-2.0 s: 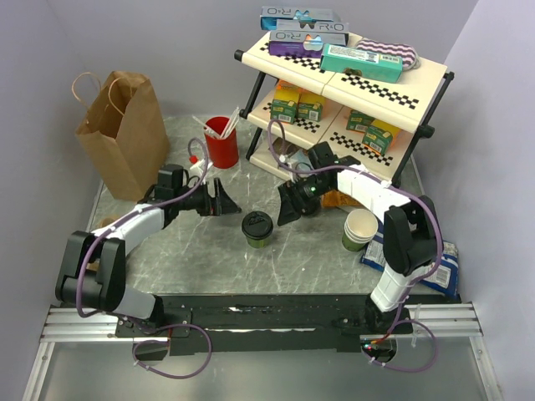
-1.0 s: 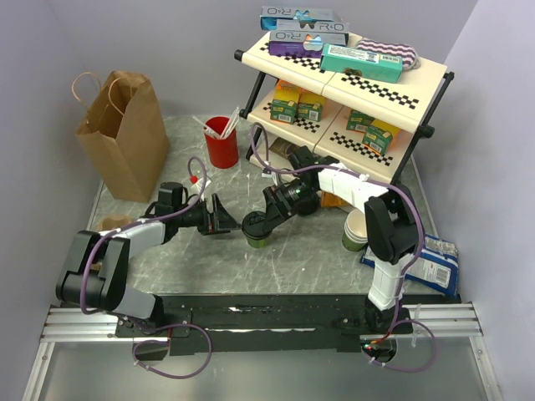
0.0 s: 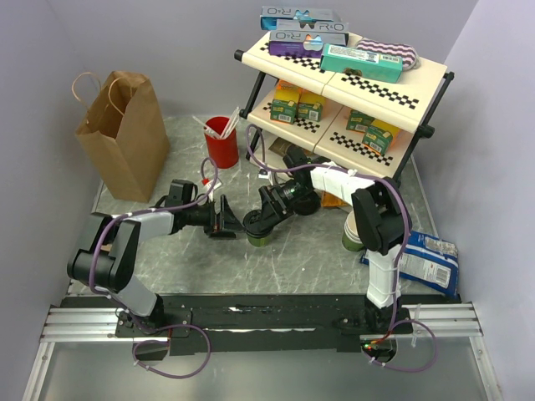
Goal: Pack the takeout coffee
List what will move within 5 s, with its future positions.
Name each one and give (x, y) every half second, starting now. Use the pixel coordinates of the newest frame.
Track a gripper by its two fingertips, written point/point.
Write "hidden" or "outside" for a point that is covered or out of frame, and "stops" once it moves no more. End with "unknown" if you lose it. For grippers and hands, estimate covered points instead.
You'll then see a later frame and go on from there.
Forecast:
green coffee cup with black lid: (257, 229) (257, 229) (257, 228) (257, 227) (257, 227) (257, 227) (255, 226) (247, 212) (235, 190) (227, 188) (227, 188)
robot's left gripper: (235, 236)/(246, 231) (234, 237)/(246, 232) (235, 239)/(245, 231) (232, 214)/(242, 217) (209, 206)/(226, 205) (192, 200)/(211, 196) (190, 201)/(208, 196) (190, 204)/(209, 199) (191, 205)/(209, 200) (191, 206)/(209, 200) (191, 200)/(209, 198)
robot's right gripper: (259, 230)/(268, 227) (259, 229)/(268, 227) (259, 228)/(268, 227) (262, 222)/(269, 217) (272, 215)/(275, 195) (265, 229)/(258, 203) (266, 233)/(257, 208) (254, 224)/(250, 200) (241, 193)/(246, 172) (244, 196)/(250, 174) (256, 206)/(263, 183)

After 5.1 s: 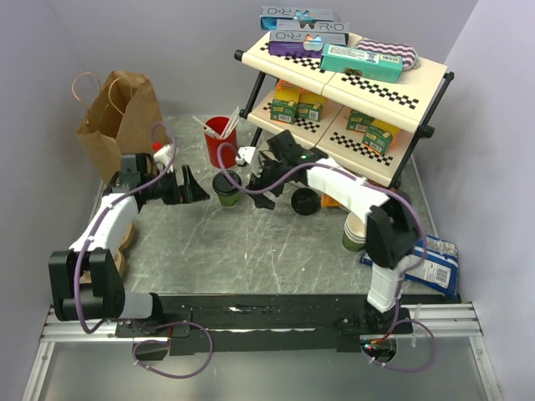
cardboard cup carrier: (110, 249) (110, 249) (110, 249) (110, 249) (110, 249) (110, 249) (110, 249) (108, 248) (103, 247) (97, 248) (94, 251)
cardboard cup carrier: (111, 252) (111, 252) (111, 252) (111, 252) (111, 252) (111, 252) (111, 252) (110, 251) (104, 250) (99, 250) (95, 253)
robot's left gripper: (191, 197)/(209, 196) (137, 102)/(169, 120) (92, 206)/(121, 208) (96, 236)/(116, 235) (102, 244)/(119, 244) (99, 245)/(116, 244) (103, 248)/(115, 248) (100, 250)/(111, 250) (94, 251)/(105, 251) (97, 250)/(107, 249) (93, 251)/(103, 251)
robot's right gripper: (257, 206)/(264, 182) (268, 208)/(279, 184) (278, 220)/(289, 197) (278, 225)/(289, 204) (278, 225)/(290, 204) (278, 225)/(289, 204) (269, 204)/(279, 181) (236, 176)/(245, 151) (233, 180)/(242, 155) stops

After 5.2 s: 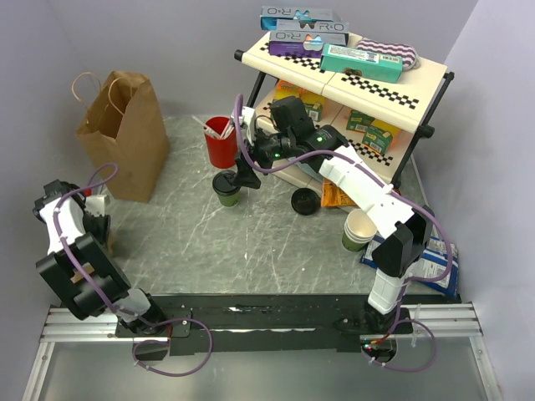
cardboard cup carrier: (92, 252) (97, 256) (97, 256) (97, 256) (99, 254) (106, 257) stops
cardboard cup carrier: (94, 255) (99, 259) (99, 259) (99, 259) (101, 257) (107, 259) stops
robot's left gripper: (93, 257)/(107, 256) (87, 253)/(104, 249) (89, 258)/(105, 253) (92, 257)/(102, 254) (94, 250)/(104, 247) (103, 250)/(104, 249) (95, 242)/(115, 240) (93, 262)/(114, 259) (96, 263)/(113, 260) (100, 263)/(113, 261) (101, 261)/(111, 260)
robot's right gripper: (232, 183)/(241, 159) (233, 186)/(241, 162) (232, 187)/(241, 163) (232, 188)/(240, 163) (232, 188)/(240, 163) (230, 190)/(238, 166) (231, 193)/(239, 170) stops

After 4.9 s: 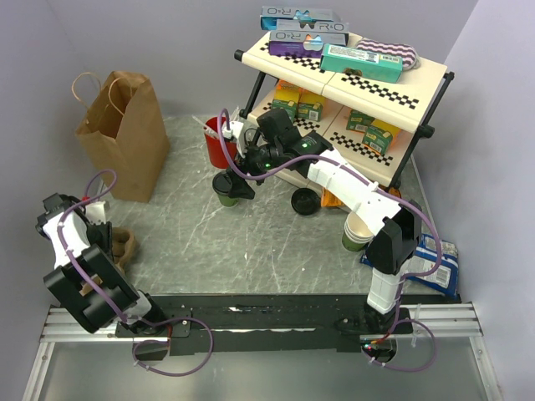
cardboard cup carrier: (108, 260) (105, 257) (105, 260) (105, 260) (105, 260) (105, 260) (105, 256) (102, 247) (101, 238) stops
cardboard cup carrier: (110, 262) (108, 261) (107, 262) (107, 262) (107, 262) (107, 262) (106, 259) (105, 250) (104, 242) stops
robot's left gripper: (102, 263)/(113, 261) (91, 252)/(100, 251) (94, 243)/(106, 241) (99, 260)/(119, 256) (96, 259)/(115, 256) (101, 261)/(115, 259) (100, 260)/(112, 258) (97, 250)/(108, 248) (96, 240)/(106, 239) (95, 248)/(105, 246) (99, 241)/(109, 241)

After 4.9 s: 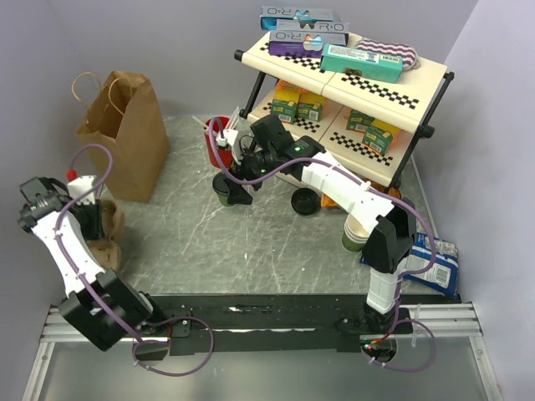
cardboard cup carrier: (101, 236) (99, 234) (119, 219) (162, 224) (155, 246) (145, 250) (149, 250) stops
cardboard cup carrier: (104, 241) (114, 255) (111, 256) (113, 256) (111, 256) (108, 258) stops
robot's left gripper: (93, 236)/(103, 236) (93, 233)/(103, 233) (115, 216)/(124, 216) (162, 221)/(170, 222) (152, 244)/(160, 245) (139, 246)/(149, 247) (143, 220)/(161, 223) (87, 108)/(122, 115) (63, 115)/(93, 113) (83, 122)/(97, 121) (94, 119)/(94, 119)
robot's right gripper: (228, 202)/(235, 178) (228, 202)/(235, 179) (228, 201)/(236, 178) (250, 192)/(262, 171) (252, 190)/(263, 168) stops

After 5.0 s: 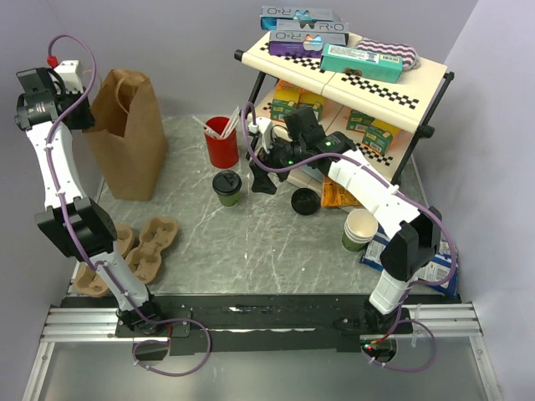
brown paper bag: (127, 135) (115, 82) (165, 124) (216, 200) (244, 213) (271, 218) stops
robot's left gripper: (94, 120)/(94, 120) (81, 84)/(81, 84) (118, 128)/(118, 128) (176, 182)/(176, 182) (216, 195)/(216, 196) (244, 190)/(244, 190) (251, 186)/(251, 186) (250, 182)/(250, 182) (247, 171)/(249, 185) (172, 178)/(193, 206) (145, 225)/(169, 234)
robot's right gripper: (253, 189)/(264, 167) (254, 188)/(265, 166) (285, 158)/(302, 136) (295, 145)/(315, 122) (306, 144)/(329, 119) (309, 169)/(323, 142) (294, 194)/(301, 163) (292, 191)/(295, 167) (290, 183)/(290, 183) stops

